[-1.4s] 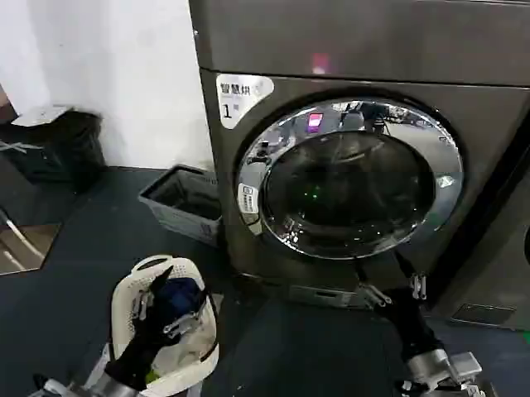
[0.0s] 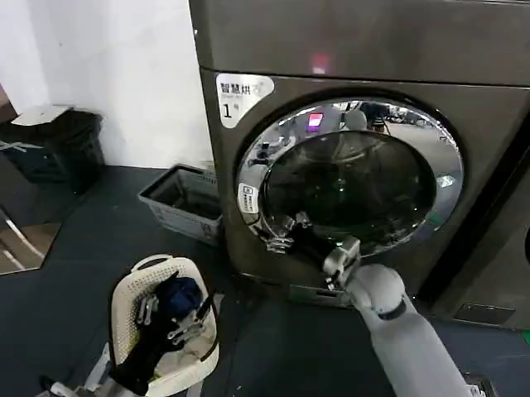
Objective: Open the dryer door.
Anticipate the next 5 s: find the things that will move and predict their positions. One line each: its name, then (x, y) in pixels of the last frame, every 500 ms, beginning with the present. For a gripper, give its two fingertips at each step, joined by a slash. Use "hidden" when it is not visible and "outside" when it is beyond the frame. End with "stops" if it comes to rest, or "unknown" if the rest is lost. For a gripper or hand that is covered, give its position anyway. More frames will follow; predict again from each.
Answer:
round chrome-rimmed dryer door: (349, 179) (349, 181) (348, 193) (352, 211) (361, 230) (363, 236) (364, 237) (396, 262) (449, 280) (490, 286) (509, 276)
left gripper: (178, 271)/(210, 297) (174, 268)/(207, 292) (149, 251)/(182, 270) (131, 226)/(160, 239) (164, 213)/(189, 228) (230, 220)/(249, 247) (281, 239)/(295, 269) (336, 260)/(353, 298) (386, 264)/(404, 305) (429, 262)/(451, 304) (461, 256)/(485, 297)
right gripper: (248, 226)/(272, 203) (237, 228)/(262, 199) (241, 261)/(260, 222) (259, 315)/(265, 266) (296, 353)/(297, 302) (368, 328)/(366, 281) (473, 301)/(489, 265) outside outside outside outside

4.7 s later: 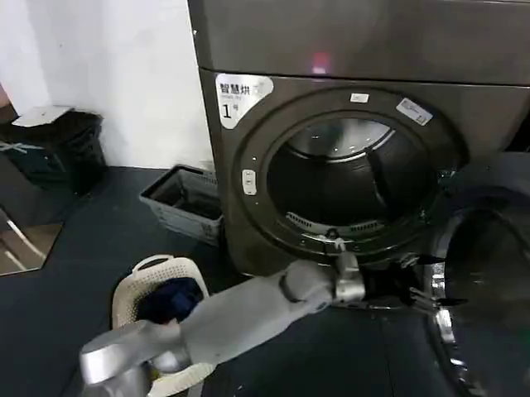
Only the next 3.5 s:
round chrome-rimmed dryer door: (503, 285) (513, 270) (512, 261) stops
left gripper: (445, 260)/(468, 301) (472, 253)/(496, 294) (422, 239)/(448, 281) (339, 245)/(359, 289) (247, 271)/(259, 312) (192, 285)/(198, 324) (161, 289)/(165, 327) (130, 292)/(131, 330)

